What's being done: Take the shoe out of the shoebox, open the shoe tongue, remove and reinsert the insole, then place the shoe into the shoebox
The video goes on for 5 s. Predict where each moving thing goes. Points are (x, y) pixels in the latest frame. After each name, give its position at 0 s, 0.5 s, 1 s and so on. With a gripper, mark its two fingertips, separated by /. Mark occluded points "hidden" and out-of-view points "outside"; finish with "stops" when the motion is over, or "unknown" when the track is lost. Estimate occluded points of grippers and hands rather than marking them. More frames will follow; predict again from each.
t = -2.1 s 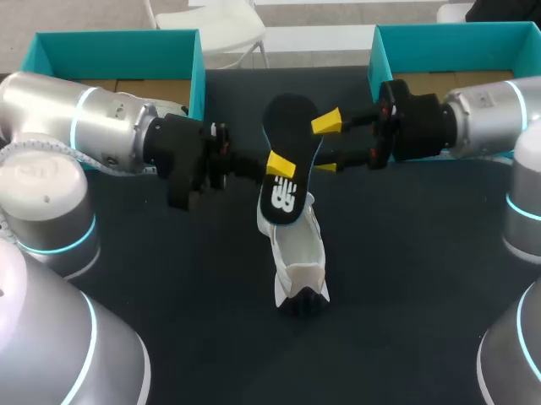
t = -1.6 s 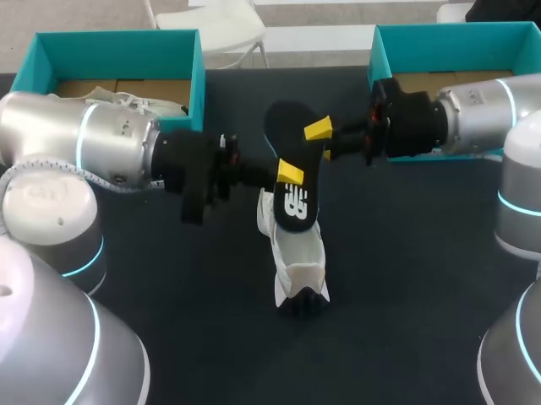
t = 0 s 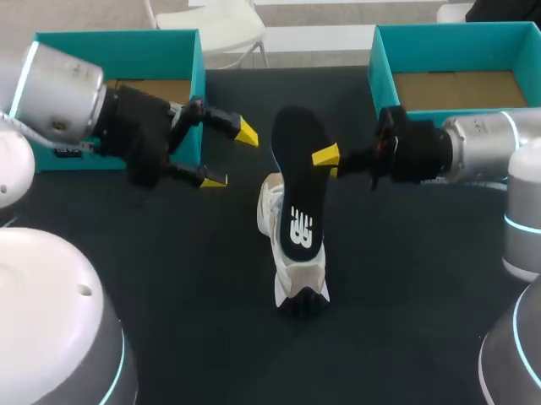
black insole with white logo: (301, 183) (298, 186) (292, 189) (290, 190) (289, 190) (290, 187) (291, 186) (292, 187) (295, 190) stops
robot's left gripper: (255, 145)/(228, 182) (262, 143)/(225, 177) (274, 124)/(231, 162) (294, 135)/(239, 153) (307, 141)/(249, 148) (314, 139)/(255, 142) (314, 126)/(256, 136) (280, 117)/(228, 140) (267, 110)/(227, 144) (259, 112)/(229, 151) (249, 131)/(230, 167)
robot's right gripper: (313, 165)/(313, 166) (308, 169)/(308, 170) (303, 172)/(303, 173) (300, 174)/(300, 176) (301, 173)/(300, 174) (302, 170)/(302, 172) (302, 168)/(302, 170) (304, 169)/(304, 170) (307, 172)/(307, 174) (311, 175)/(311, 176) (317, 174)/(317, 175)

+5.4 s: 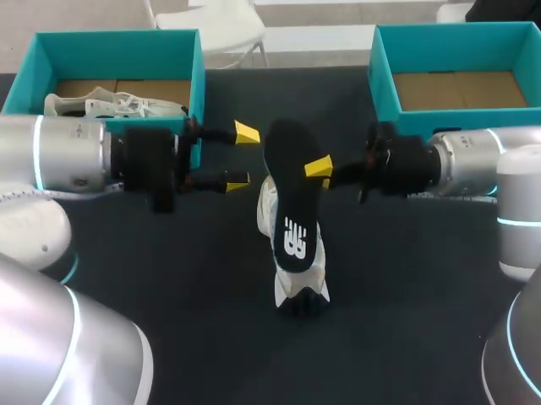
black insole with white logo: (294, 195) (287, 195) (283, 198) (275, 205) (259, 205) (253, 201) (253, 202) (252, 203) (244, 216) (252, 243) (260, 258)
robot's left gripper: (258, 143)/(249, 180) (280, 149)/(277, 174) (287, 164)/(286, 168) (280, 172)/(280, 175) (264, 176)/(264, 180) (260, 174)/(260, 178) (260, 174)/(260, 178) (260, 175)/(260, 178) (265, 199)/(264, 203) (274, 234)/(274, 238) (281, 247)/(281, 251)
robot's right gripper: (305, 176)/(305, 178) (293, 182)/(293, 183) (294, 183)/(293, 184) (300, 178)/(298, 190) (323, 167)/(325, 191) (323, 167)/(335, 171) (326, 176)/(342, 162) (324, 187)/(340, 154) (340, 221)/(344, 181) (334, 248)/(332, 207) (330, 245)/(328, 205)

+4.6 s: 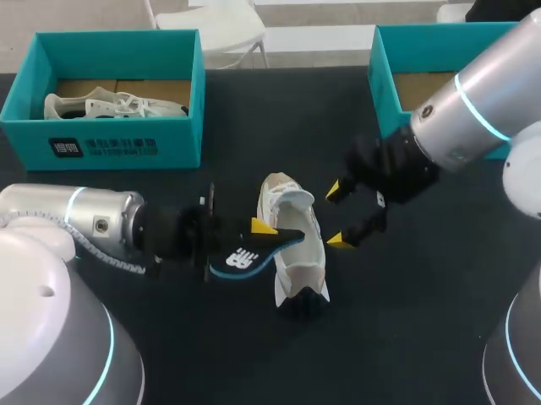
black insole with white logo: (254, 249) (261, 261) (266, 266) (269, 267) (275, 266) (285, 266) (291, 265) (296, 264) (297, 262) (299, 263) (299, 255)
robot's left gripper: (276, 237)/(276, 241) (282, 249)/(282, 252) (287, 251)/(287, 254) (286, 248)/(286, 252) (293, 248)/(293, 252) (302, 254)/(303, 258) (305, 257)/(305, 261) (304, 253)/(304, 256) (301, 249)/(301, 252) (302, 236)/(303, 254) (302, 233)/(302, 251)
robot's right gripper: (332, 247)/(331, 206) (332, 246)/(330, 205) (337, 262)/(334, 218) (340, 260)/(334, 217) (336, 261)/(330, 219) stops

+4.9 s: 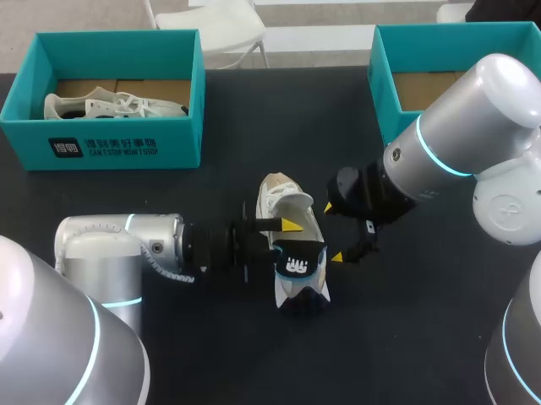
black insole with white logo: (299, 255) (298, 254) (299, 252) (298, 252) (298, 249) (297, 245) (295, 237) (297, 235) (296, 232) stops
robot's left gripper: (302, 233)/(303, 251) (297, 233)/(296, 252) (290, 244)/(289, 253) (286, 252)/(286, 254) (294, 240)/(293, 255) (294, 247)/(293, 258) (294, 251)/(294, 254) (299, 238)/(298, 255) (296, 251)/(296, 256) (292, 249)/(292, 251) (300, 236)/(299, 253)

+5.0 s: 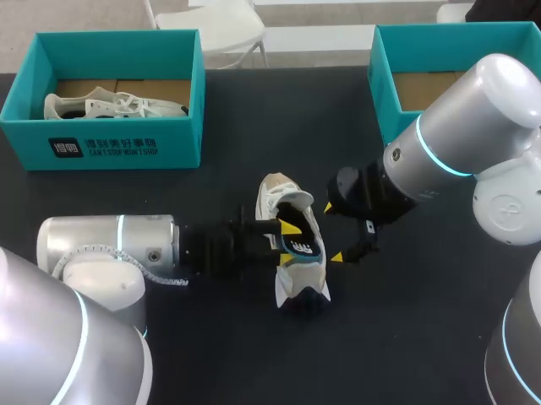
robot's left gripper: (300, 236)/(299, 253) (297, 256)/(296, 259) (293, 249)/(293, 251) (299, 242)/(297, 257) (297, 255)/(297, 257) (292, 252)/(292, 254) (295, 241)/(294, 257) (291, 233)/(290, 255) (282, 225)/(280, 248) (262, 194)/(254, 221) (268, 187)/(235, 225)
robot's right gripper: (336, 261)/(330, 219) (336, 261)/(330, 219) (336, 261)/(330, 219) (336, 261)/(330, 219) (336, 261)/(330, 219) (336, 261)/(330, 219) (336, 261)/(330, 219) (336, 261)/(330, 219) (336, 261)/(330, 219) (336, 261)/(330, 219) (361, 249)/(353, 207)

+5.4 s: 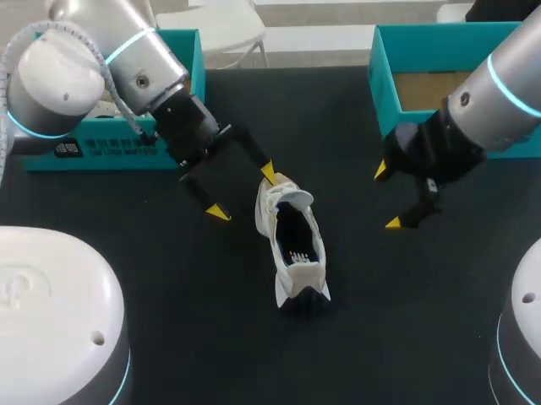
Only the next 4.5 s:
robot's left gripper: (272, 188)/(231, 219) (273, 190)/(230, 217) (290, 197)/(270, 203) (298, 220)/(297, 220) (301, 239)/(300, 239) (298, 248)/(298, 248) (300, 255)/(299, 255) (305, 257)/(305, 257) (300, 272)/(299, 272) (304, 271)/(304, 271)
robot's right gripper: (390, 229)/(380, 185) (418, 205)/(406, 159) stops

